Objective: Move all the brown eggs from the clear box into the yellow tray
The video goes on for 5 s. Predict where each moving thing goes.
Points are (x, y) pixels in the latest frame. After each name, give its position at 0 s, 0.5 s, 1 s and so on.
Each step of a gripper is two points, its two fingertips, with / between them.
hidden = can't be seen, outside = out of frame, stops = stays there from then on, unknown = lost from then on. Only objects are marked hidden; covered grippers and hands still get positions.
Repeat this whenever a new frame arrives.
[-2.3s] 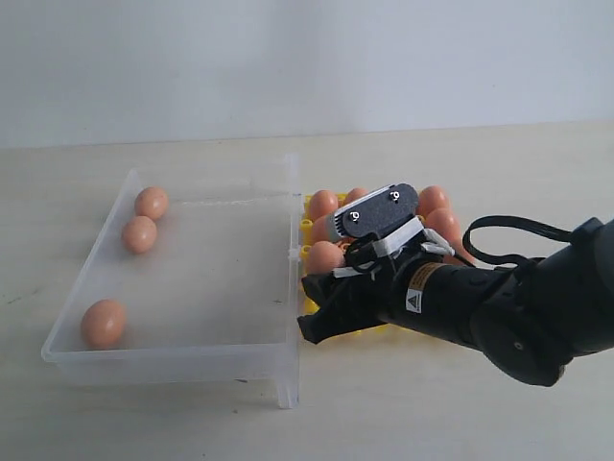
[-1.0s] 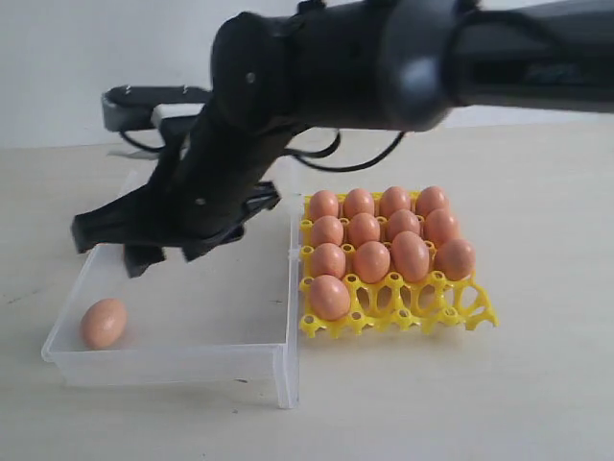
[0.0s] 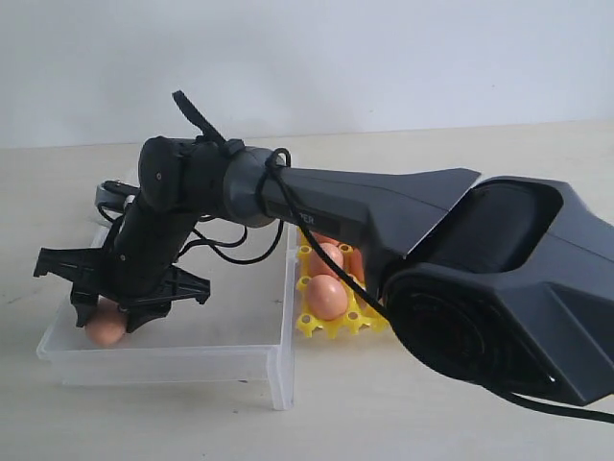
brown egg: (106, 323) (175, 269) (326, 211) (376, 251) (371, 268) (376, 295) (376, 295) (376, 295) (376, 295) hidden (376, 295)
robot's right gripper: (80, 320)/(129, 326) (124, 260)/(170, 249) (318, 221)/(358, 208) (354, 272)/(392, 256) (348, 277)/(386, 262) (272, 195)/(319, 184) (129, 214)/(177, 220) (123, 220)/(167, 225) (120, 216)/(163, 222) (122, 226)/(161, 232) (125, 224)/(165, 217)

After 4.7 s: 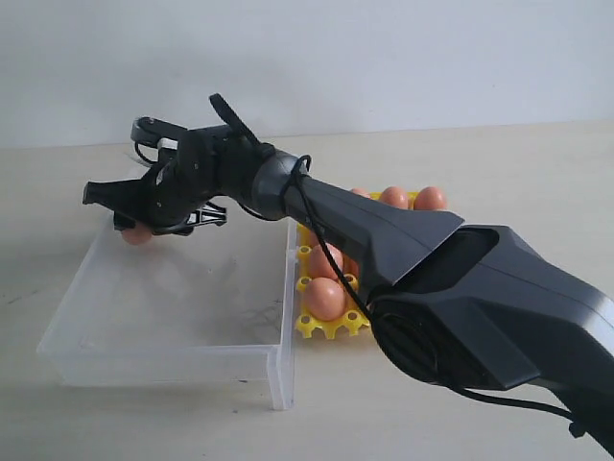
brown egg: (137, 228) (153, 228) (159, 194) (283, 222) (407, 251) (423, 271) (419, 288) (420, 292) (420, 292) hidden hidden
robot's right gripper: (119, 221)/(158, 227) (132, 228)/(171, 217) (136, 198)/(176, 184) (267, 226)/(303, 203) (387, 270)/(426, 249) (406, 295)/(444, 278) (404, 274)/(451, 251) (339, 202)/(388, 186) (174, 168)/(223, 176) (140, 181)/(182, 198) (134, 172)/(174, 191)

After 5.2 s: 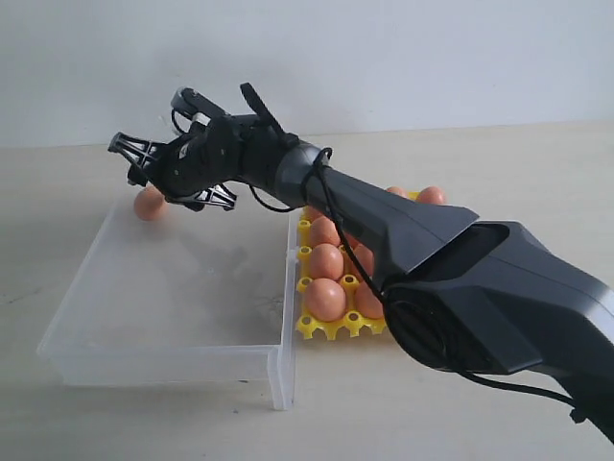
brown egg: (151, 203) (151, 203) (148, 204) (151, 212) (182, 226) (157, 217) (172, 210) (153, 210) (148, 210) stops
robot's right gripper: (134, 176)/(173, 195) (139, 181)/(173, 200) (139, 184)/(173, 204) (135, 191)/(165, 208) (168, 228)/(203, 222) (198, 176)/(200, 175) (142, 195)/(189, 204) (153, 187)/(198, 186) (127, 186)/(172, 200) (125, 177)/(168, 188) (130, 192)/(172, 202)

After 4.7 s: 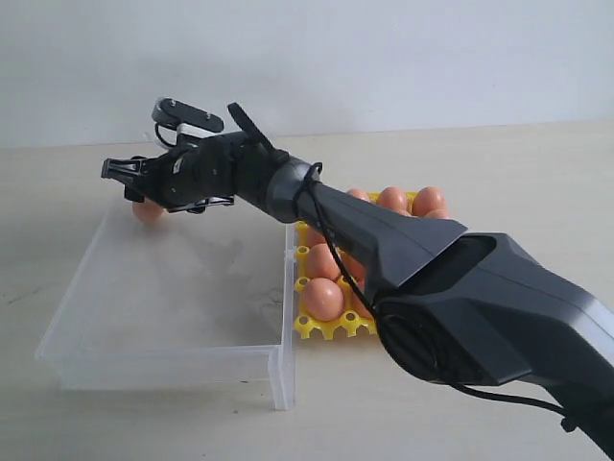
brown egg: (149, 206) (146, 208) (145, 210) (194, 222) (251, 236) hidden (475, 259) (461, 266) (462, 279) (464, 292) (465, 292)
robot's right gripper: (129, 188)/(172, 198) (130, 198)/(172, 207) (127, 204)/(163, 211) (123, 230)/(157, 218) (217, 249)/(252, 228) (392, 237)/(433, 216) (453, 274)/(497, 264) (441, 283)/(482, 270) (436, 285)/(487, 267) (492, 197)/(497, 196) (533, 175)/(534, 174)

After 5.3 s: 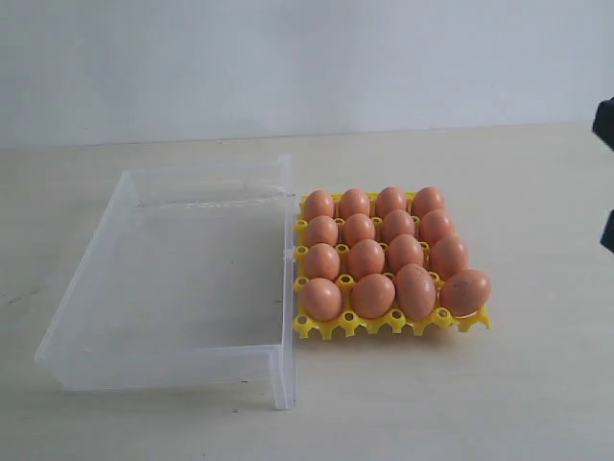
robot's right gripper: (603, 109)/(604, 108) outside outside outside outside outside stops

